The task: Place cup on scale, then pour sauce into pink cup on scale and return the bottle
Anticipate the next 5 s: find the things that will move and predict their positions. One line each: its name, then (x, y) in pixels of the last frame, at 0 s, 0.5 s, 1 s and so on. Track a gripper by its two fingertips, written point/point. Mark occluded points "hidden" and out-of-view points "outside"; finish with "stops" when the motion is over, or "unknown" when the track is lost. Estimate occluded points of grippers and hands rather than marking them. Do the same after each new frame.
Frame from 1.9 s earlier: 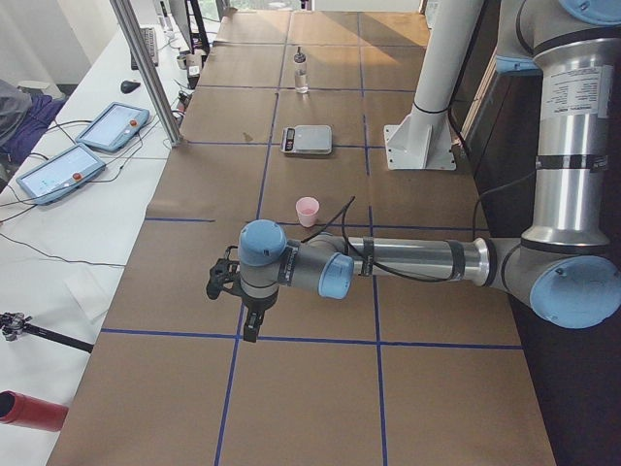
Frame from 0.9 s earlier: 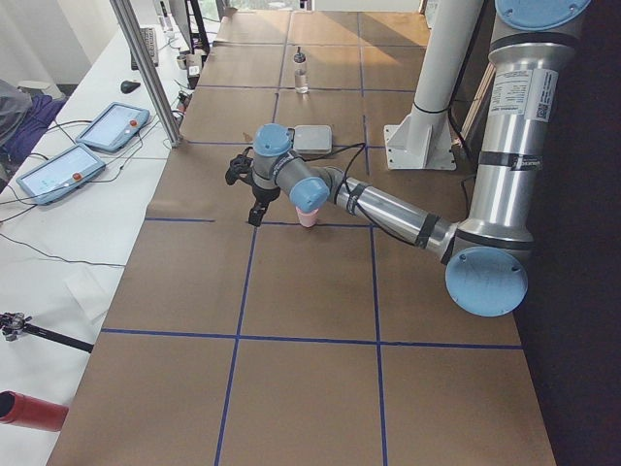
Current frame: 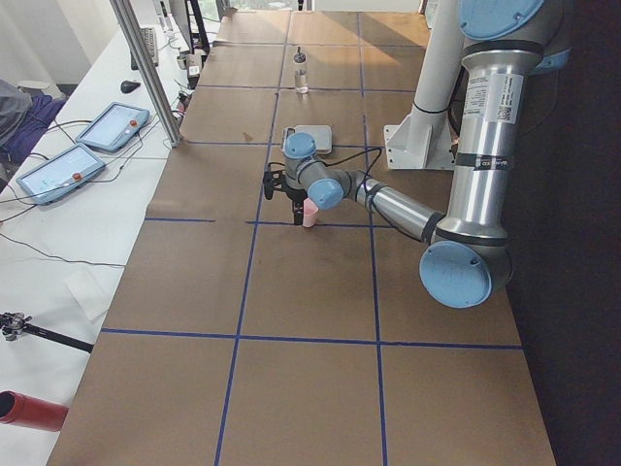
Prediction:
pink cup: (308, 212) (307, 211) (307, 210) (306, 204) (304, 162) (301, 120) (305, 119) (309, 126) (310, 128) (310, 128) hidden
robot's left gripper: (296, 224)/(296, 201) (307, 226)/(306, 205) (310, 225)/(309, 211) (305, 208)/(305, 207) (292, 153)/(292, 153) (306, 119)/(306, 119) (313, 125)/(313, 124) (315, 131)/(314, 130) (320, 129)/(314, 120) (310, 122)/(304, 104) (273, 134)/(276, 114)
robot's right gripper: (301, 13)/(302, 6) (301, 14)/(302, 7) (301, 15)/(302, 8) (299, 15)/(301, 9) (298, 15)/(300, 9) (298, 16)/(299, 10) (298, 16)/(299, 11) (298, 16)/(298, 11) (297, 15)/(297, 9) (305, 14)/(308, 9) (318, 37)/(322, 30)

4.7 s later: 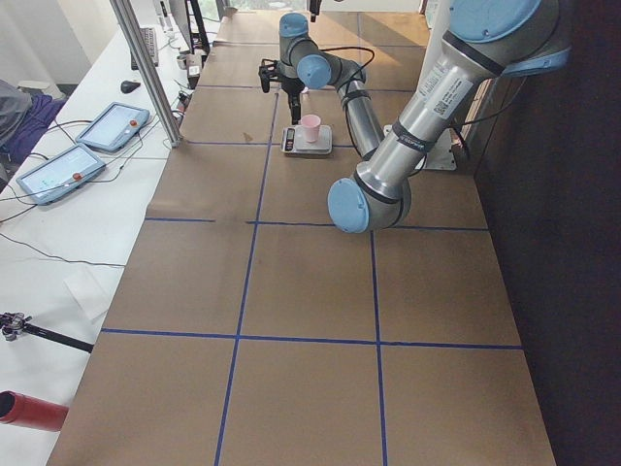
clear glass sauce bottle: (301, 72) (301, 72) (301, 72) (301, 72) (301, 72) (301, 72) (301, 72) (296, 66) (290, 61) (286, 62) (291, 65)
robot's left gripper: (296, 124)/(292, 105) (253, 152)/(262, 133) (219, 208)/(242, 193) (213, 239)/(238, 224) (212, 242)/(238, 227) (212, 242)/(237, 227) (212, 242)/(236, 227) (212, 243)/(235, 227) (213, 247)/(237, 231) (209, 273)/(235, 254) (237, 326)/(259, 300)
robot's right gripper: (313, 23)/(316, 16) (319, 48)/(323, 40) (317, 63)/(319, 53) (308, 73)/(310, 62) (303, 80)/(305, 68) (300, 84)/(302, 70) (297, 81)/(299, 68) (291, 77)/(293, 67) (285, 68)/(286, 58) (281, 71)/(279, 59) (283, 74)/(278, 60)

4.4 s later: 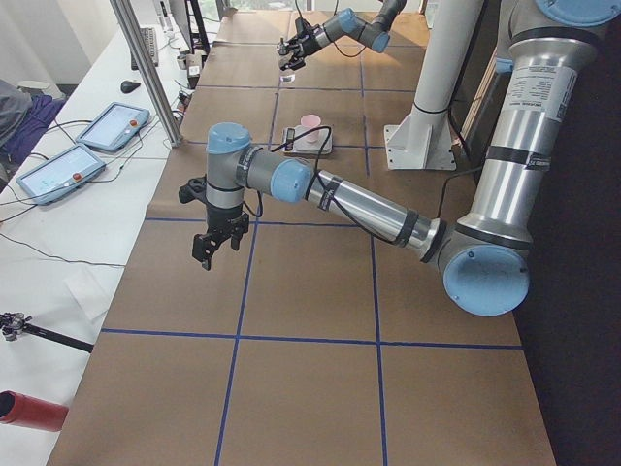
clear glass sauce bottle: (285, 61) (290, 65) (295, 68) (297, 72) (300, 75) (302, 78) (301, 77) (301, 76) (301, 79) (302, 82) (304, 85)
robot's left gripper: (207, 268)/(234, 250) (233, 320)/(256, 295) (244, 333)/(265, 306) (245, 333)/(266, 306) (243, 332)/(264, 305) (240, 334)/(261, 307) (238, 336)/(259, 309) (237, 336)/(259, 308) (236, 333)/(258, 305) (235, 329)/(257, 302) (234, 327)/(256, 300)
robot's right gripper: (281, 70)/(280, 59) (282, 74)/(278, 59) (290, 81)/(286, 66) (295, 89)/(290, 73) (295, 88)/(292, 73) (295, 82)/(293, 70) (294, 79)/(293, 69) (294, 77)/(292, 66) (295, 85)/(293, 72) (298, 94)/(295, 78) (301, 95)/(297, 80)

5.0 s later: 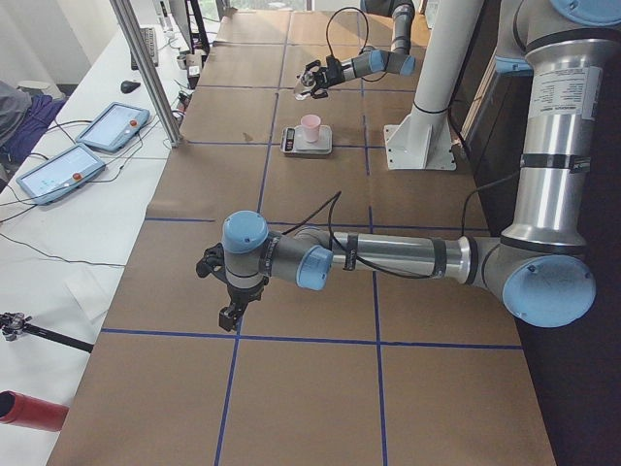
clear glass sauce bottle: (304, 85) (303, 79) (303, 72) stops
robot's right gripper: (301, 95)/(297, 80) (295, 83)/(292, 71) (298, 75)/(296, 66) (300, 77)/(298, 69) (301, 76)/(299, 69) (301, 76)/(299, 68) (301, 76)/(299, 69) (301, 76)/(299, 68) (303, 77)/(301, 66) (308, 79)/(304, 69) (316, 76)/(312, 66)

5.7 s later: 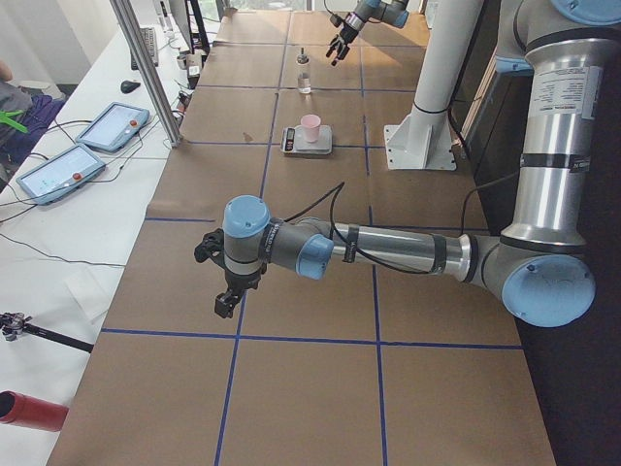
robot's left gripper: (229, 314)/(252, 289) (229, 313)/(252, 288) (228, 310)/(252, 285) (228, 310)/(252, 285) (229, 311)/(253, 286) (235, 322)/(258, 296) (248, 345)/(268, 315) (257, 354)/(273, 320) (258, 345)/(273, 311) (257, 343)/(271, 309) (259, 342)/(268, 307)
robot's right gripper: (335, 66)/(330, 58) (339, 55)/(334, 48) (333, 37)/(330, 31) (315, 15)/(312, 9) (314, 3)/outside (317, 6)/outside (306, 7)/outside (304, 8)/(305, 1) (303, 9)/(304, 2) stops

